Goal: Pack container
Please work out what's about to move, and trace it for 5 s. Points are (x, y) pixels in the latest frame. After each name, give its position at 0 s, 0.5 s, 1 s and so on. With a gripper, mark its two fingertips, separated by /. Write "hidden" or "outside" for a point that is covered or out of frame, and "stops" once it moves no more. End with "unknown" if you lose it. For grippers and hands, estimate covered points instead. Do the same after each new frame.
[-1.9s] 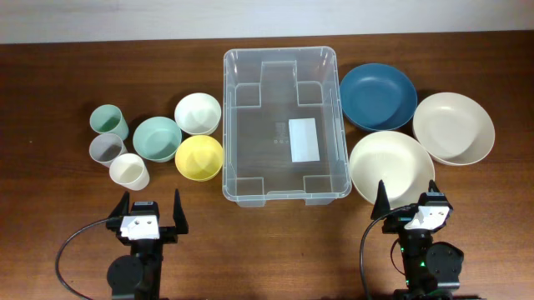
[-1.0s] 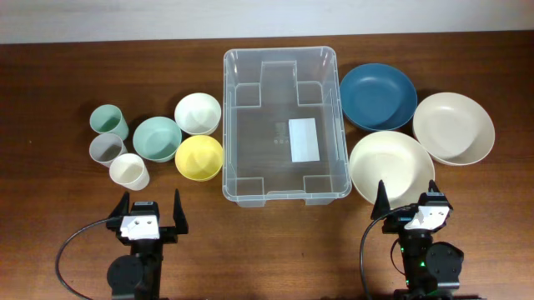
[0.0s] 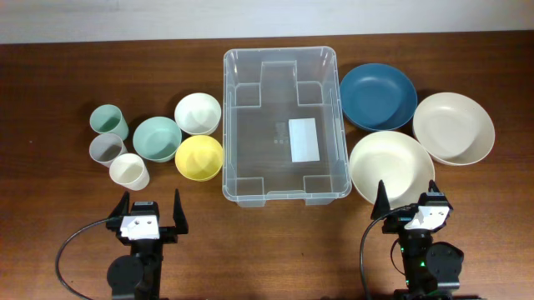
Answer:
robot's right gripper: (382, 181)/(427, 182) (382, 181)/(427, 182) (381, 181)/(426, 182) (411, 168)/(459, 178) (450, 132)/(497, 151) (449, 161)/(476, 184) (406, 172)/(442, 186) (399, 176)/(434, 189) (402, 177)/(422, 185) (408, 182)/(408, 182) (421, 175)/(421, 175)

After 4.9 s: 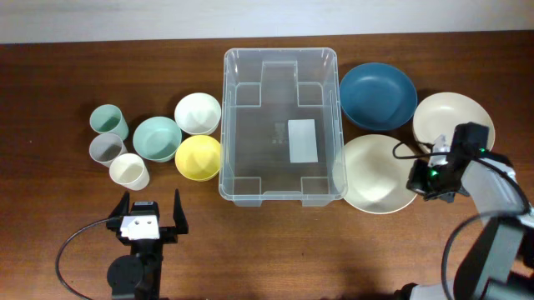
clear plastic bin: (282, 126) (282, 126) (282, 126) (282, 126) (282, 126) (289, 125) (293, 125) stops
cream deep plate: (380, 173) (410, 135) (362, 110) (294, 106) (280, 102) (292, 107) (295, 112) stops
robot's right gripper: (412, 185)/(412, 185) (459, 144)/(459, 145) (403, 106)/(403, 106) (313, 86)/(313, 86) (315, 87)/(315, 87) (308, 90)/(328, 86) (299, 82)/(328, 74) (417, 73)/(461, 82) (506, 129)/outside (467, 144)/(495, 170) (463, 153)/(482, 170)

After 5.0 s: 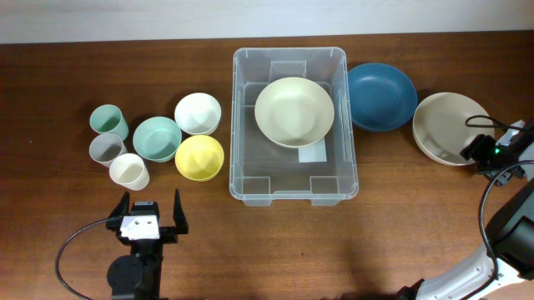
beige deep plate: (453, 128) (442, 140) (457, 144) (457, 144) (457, 144) (457, 144) (455, 143) (450, 141) (472, 136) (428, 109) (335, 90)
robot's right gripper: (463, 153)/(482, 170) (475, 159)/(475, 159) (496, 165)/(496, 165) (527, 126)/outside (490, 140)/(521, 164) (469, 157)/(498, 181) (476, 159)/(487, 168) (480, 162)/(480, 162) (501, 163)/(501, 163) (486, 113)/(486, 113) (360, 81)/(360, 81)

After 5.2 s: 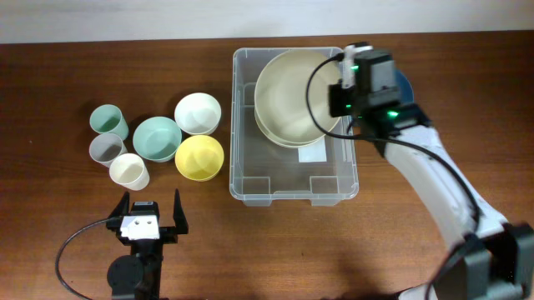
beige deep plate: (300, 96) (295, 100) (295, 109) stops
blue deep plate: (377, 95) (377, 95) (377, 95) (377, 95) (377, 95) (385, 93) (406, 87) (426, 81) (399, 77) (319, 80) (306, 95)
robot's right gripper: (338, 86)/(338, 86) (329, 89)/(329, 89) (314, 78)/(338, 74) (401, 69)/(430, 73) (391, 102)/(423, 113) (399, 116)/(403, 117) (426, 122)/(426, 122) (455, 119)/(455, 119) (466, 72)/(466, 72) (349, 75)/(349, 75) (328, 86)/(328, 86)

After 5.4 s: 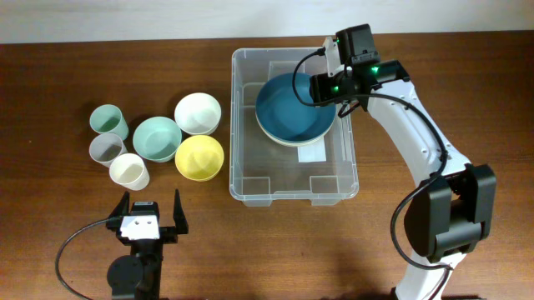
robot's left gripper: (128, 192)/(176, 191) (128, 192)/(176, 191) (128, 192)/(176, 191) (122, 186)/(171, 183) (72, 165)/(135, 156) (78, 93)/(139, 94) (59, 125)/(109, 106) (64, 159)/(94, 131) (81, 170)/(109, 144) (80, 177)/(107, 153) (96, 165)/(97, 165)
robot's right gripper: (310, 92)/(334, 87) (351, 66)/(387, 64) (431, 68)/(477, 78) stops

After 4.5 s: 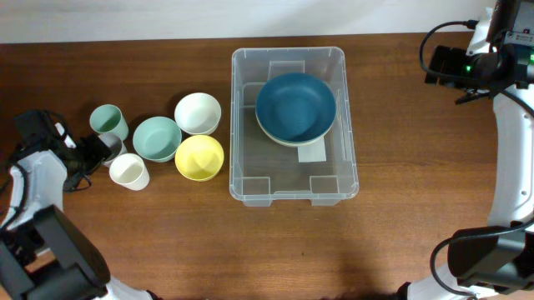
grey cup: (108, 150) (104, 154) (78, 147) (165, 103) (262, 108) (314, 141) (321, 157) (328, 167) stops
robot's left gripper: (80, 177)/(107, 153) (96, 165)/(97, 165) (73, 173)/(73, 172) (129, 90)/(129, 90) (277, 100)/(277, 100) (305, 129)/(305, 129) (317, 146)/(318, 146) (323, 155)/(323, 155) (316, 158)/(318, 163) (313, 150)/(322, 166) (297, 105)/(317, 125)

